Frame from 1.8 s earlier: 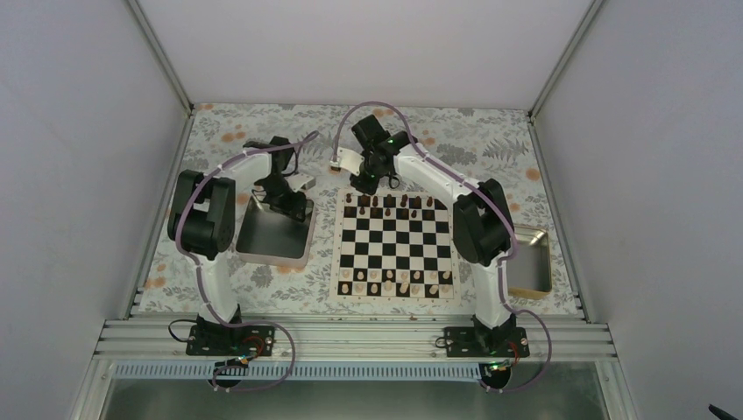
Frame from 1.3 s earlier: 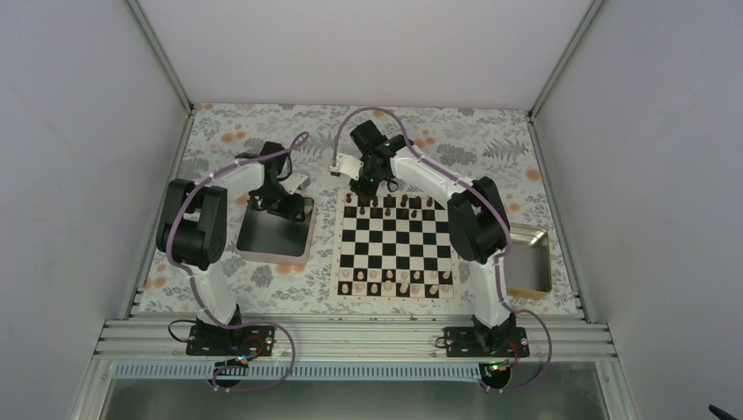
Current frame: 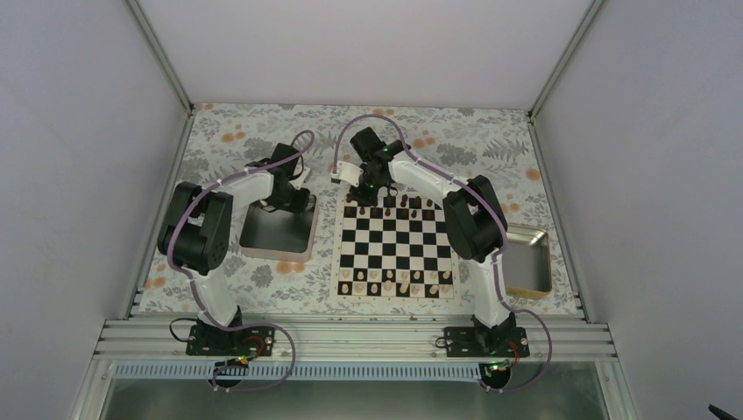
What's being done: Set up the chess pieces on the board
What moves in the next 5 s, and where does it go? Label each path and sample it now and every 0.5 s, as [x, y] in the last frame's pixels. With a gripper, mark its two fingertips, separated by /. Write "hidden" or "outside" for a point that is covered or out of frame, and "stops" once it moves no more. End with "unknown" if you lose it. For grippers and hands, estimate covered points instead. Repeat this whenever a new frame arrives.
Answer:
robot's left gripper: [298, 206]/[304, 207] [301, 204]/[303, 205] [301, 196]/[303, 196] [289, 173]/[291, 175] [246, 216]/[247, 218] [250, 217]/[250, 219] [252, 216]/[252, 220] [256, 208]/[256, 214] [236, 89]/[255, 120] [92, 113]/[145, 121] [98, 133]/[146, 132]
robot's right gripper: [354, 198]/[354, 197] [354, 198]/[354, 198] [355, 199]/[355, 198] [356, 196]/[356, 196] [357, 196]/[358, 195] [364, 200]/[364, 200] [367, 202]/[368, 201] [369, 200]/[369, 200] [334, 178]/[334, 176] [274, 213]/[274, 202] [262, 226]/[262, 216]

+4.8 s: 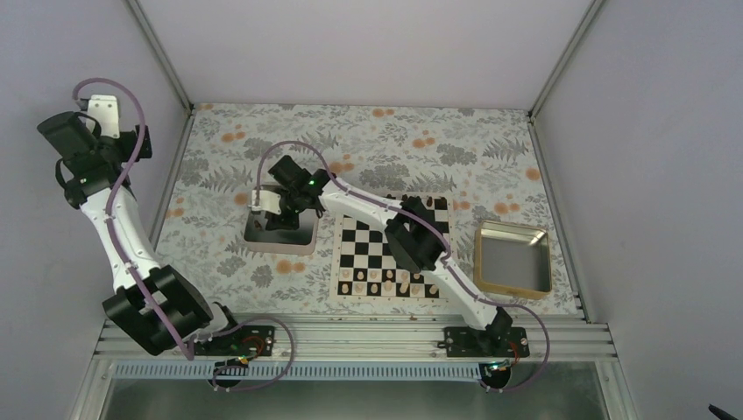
robot's left gripper: [91, 125]/[142, 126] [111, 142]/[155, 140] [109, 144]/[153, 140] [110, 146]/[153, 142] [110, 146]/[154, 143] [111, 147]/[154, 143] [111, 145]/[154, 142] [118, 150]/[159, 146] stops
robot's right gripper: [267, 229]/[268, 218] [257, 228]/[257, 217] [257, 232]/[257, 221] [254, 226]/[254, 219] [255, 226]/[256, 224] [268, 219]/[268, 217] [331, 168]/[332, 165] [410, 189]/[411, 187] [439, 207]/[440, 205] [442, 214]/[444, 212] [441, 213]/[442, 212]

